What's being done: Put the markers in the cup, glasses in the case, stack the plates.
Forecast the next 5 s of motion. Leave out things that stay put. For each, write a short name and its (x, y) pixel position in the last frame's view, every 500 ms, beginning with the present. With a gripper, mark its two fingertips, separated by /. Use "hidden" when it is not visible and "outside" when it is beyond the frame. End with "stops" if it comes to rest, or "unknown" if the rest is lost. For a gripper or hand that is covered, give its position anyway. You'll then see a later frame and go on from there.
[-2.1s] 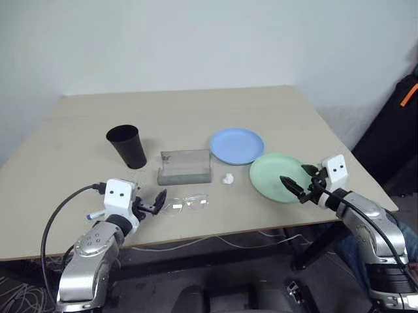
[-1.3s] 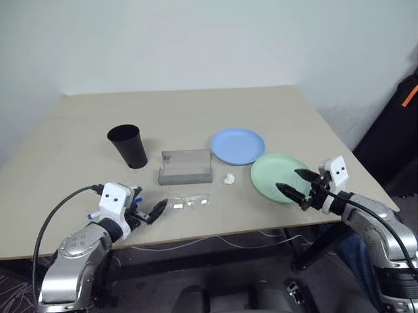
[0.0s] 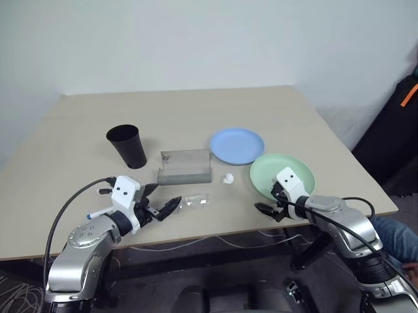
green plate: (283, 178) (283, 178) (285, 177) (273, 158) (254, 133) (238, 134) (236, 144) stops
crumpled white paper: (228, 179) (228, 179) (228, 179) (228, 179) (228, 179) (228, 179) (228, 179) (227, 178) (225, 178) (225, 177) (231, 165)
left gripper: (182, 196)/(159, 184) (189, 202)/(168, 188) (189, 202)/(168, 188) (193, 200)/(172, 186) (196, 196)/(175, 183) (196, 196)/(175, 183) (194, 197)/(173, 185) (195, 195)/(173, 183) stops
right gripper: (255, 205)/(271, 189) (259, 200)/(271, 187) (263, 197)/(270, 187) (254, 178)/(259, 171) (240, 156)/(245, 151) (228, 153)/(232, 148) (226, 163)/(230, 155) (225, 176)/(232, 163) (223, 182)/(232, 169) (224, 179)/(229, 173) (229, 164)/(233, 157)

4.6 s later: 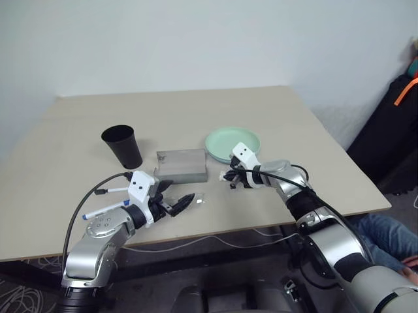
crumpled white paper: (224, 175) (232, 162) (236, 151) (233, 146) stops
left gripper: (195, 193)/(174, 181) (195, 192)/(174, 179) (190, 195)/(170, 180) (183, 201)/(167, 182) (181, 200)/(175, 178) (178, 198)/(176, 176) (170, 203)/(173, 181) (170, 204)/(175, 182) (175, 209)/(180, 190) (180, 208)/(183, 196) (182, 203)/(183, 198)
right gripper: (223, 177)/(227, 173) (230, 160)/(234, 153) (231, 156)/(237, 145) (223, 168)/(231, 155) (216, 173)/(225, 159) (209, 170)/(220, 157) (212, 174)/(221, 160) (225, 188)/(231, 172) stops

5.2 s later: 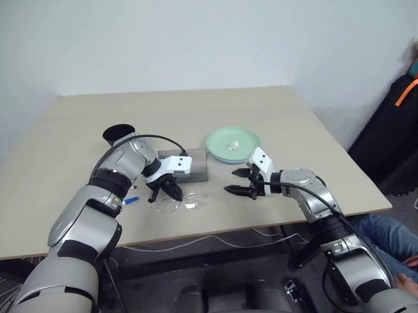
clear glasses: (181, 203) (188, 180) (179, 158) (178, 157) (181, 171) (181, 172) (181, 173) (183, 174) (185, 176) hidden hidden
gray glasses case: (182, 166) (182, 166) (182, 166) (182, 166) (182, 166) (182, 167) (181, 167) (184, 168) (185, 170) (185, 178) (183, 182)
left gripper: (182, 201)/(183, 198) (189, 179)/(190, 175) (180, 155)/(180, 152) (179, 155)/(180, 151) (181, 171)/(181, 167) (184, 176)/(184, 171) (198, 149)/(197, 145) (190, 138)/(189, 134) (185, 146)/(185, 142) (183, 163)/(182, 159) (184, 164)/(182, 160)

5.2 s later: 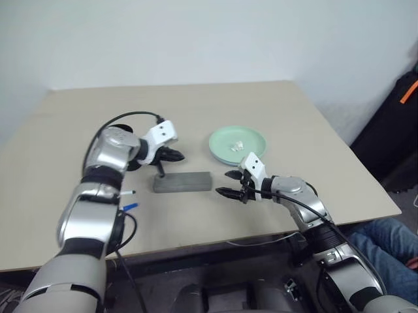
white marker with black cap: (114, 194) (115, 193) (116, 193) (117, 192) (117, 193) (127, 188) (160, 151) (135, 104) (125, 111) (128, 138) (132, 147)
left gripper: (185, 158)/(183, 155) (159, 175)/(159, 166) (133, 188)/(136, 172) (110, 202)/(115, 183) (114, 200)/(118, 186) (126, 191)/(127, 185) (160, 155)/(158, 150) (137, 109)/(133, 104) (128, 109)/(121, 105) (130, 111)/(117, 103) (137, 125)/(123, 112)

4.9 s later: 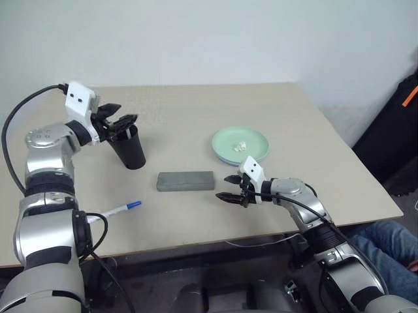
white marker with blue cap: (112, 213) (112, 213) (112, 213) (114, 212) (119, 209) (120, 193) (129, 105) (121, 107) (137, 149) stops
left gripper: (138, 115)/(121, 105) (133, 162)/(127, 142) (120, 203)/(117, 180) (115, 223)/(114, 200) (121, 220)/(120, 201) (123, 195)/(121, 190) (134, 109)/(128, 104) (125, 101)/(115, 97) (135, 109)/(112, 99) (130, 69)/(106, 60) (148, 151)/(127, 141)
right gripper: (216, 195)/(223, 179) (214, 194)/(223, 178) (214, 194)/(223, 178) (214, 194)/(222, 179) (214, 194)/(222, 179) (214, 194)/(222, 179) (214, 195)/(223, 180) (214, 195)/(222, 180) (214, 193)/(222, 178) (214, 171)/(223, 155) (242, 168)/(253, 152)

